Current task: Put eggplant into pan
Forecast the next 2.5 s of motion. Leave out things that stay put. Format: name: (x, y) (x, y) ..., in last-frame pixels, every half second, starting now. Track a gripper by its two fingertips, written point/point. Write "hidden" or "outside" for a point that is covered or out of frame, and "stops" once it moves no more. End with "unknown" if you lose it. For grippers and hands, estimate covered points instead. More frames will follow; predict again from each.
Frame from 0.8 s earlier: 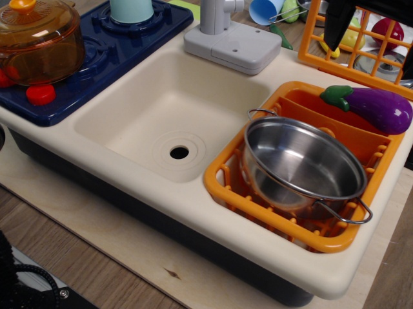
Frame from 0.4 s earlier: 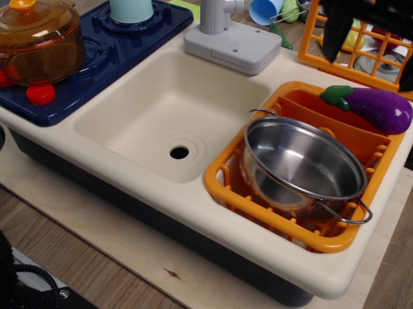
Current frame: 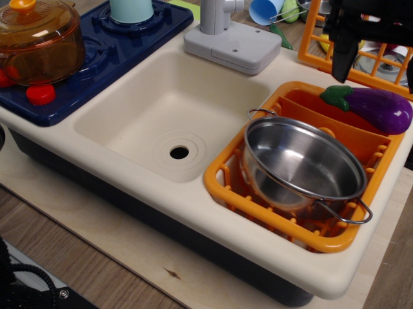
purple toy eggplant: (373, 108) (373, 108) (371, 110) (372, 112) (353, 115) (338, 117)
steel pan: (303, 167) (303, 167) (303, 167) (303, 167) (299, 170) (297, 172)
black robot gripper: (341, 82)/(412, 97) (351, 104)/(411, 100) (345, 122)/(403, 113) (349, 126)/(400, 115) (326, 126)/(381, 118) (307, 127)/(366, 121)

